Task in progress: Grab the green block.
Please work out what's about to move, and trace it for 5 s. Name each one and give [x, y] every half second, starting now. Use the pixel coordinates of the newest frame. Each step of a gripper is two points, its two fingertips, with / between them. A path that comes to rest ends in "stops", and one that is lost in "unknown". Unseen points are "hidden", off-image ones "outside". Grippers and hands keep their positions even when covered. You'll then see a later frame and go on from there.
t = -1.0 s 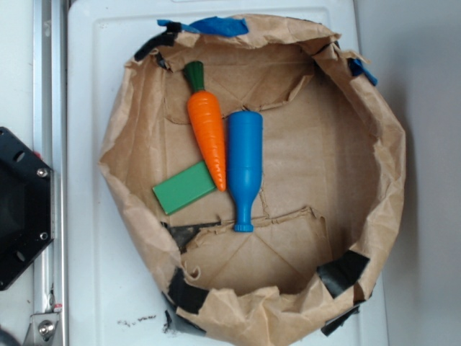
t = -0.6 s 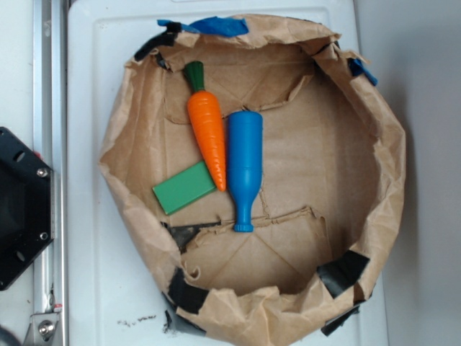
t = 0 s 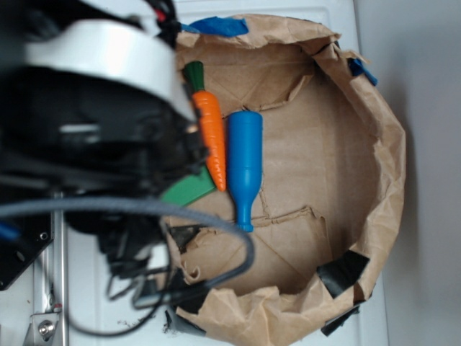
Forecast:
green block: [184, 187] [184, 187] [184, 187] [184, 187] [184, 187] [184, 187] [184, 187] [185, 186] [184, 179] [189, 173] [198, 164]
orange toy carrot: [207, 126] hidden hidden [228, 127] [226, 127] [227, 126] [227, 126] [222, 128] [224, 130] [219, 127] [210, 122]
blue plastic bottle: [245, 167] [245, 167] [245, 167] [270, 166] [297, 166] [316, 166] stops
robot's right gripper: [134, 124]/[153, 221] [207, 98]/[233, 172] [204, 109]/[226, 170] [204, 111]/[221, 170] [197, 116]/[214, 175] [182, 129]/[202, 189] [196, 128]/[218, 185] [203, 134]/[223, 188] [206, 136]/[221, 178] [205, 133]/[219, 176] [227, 120]/[233, 173]

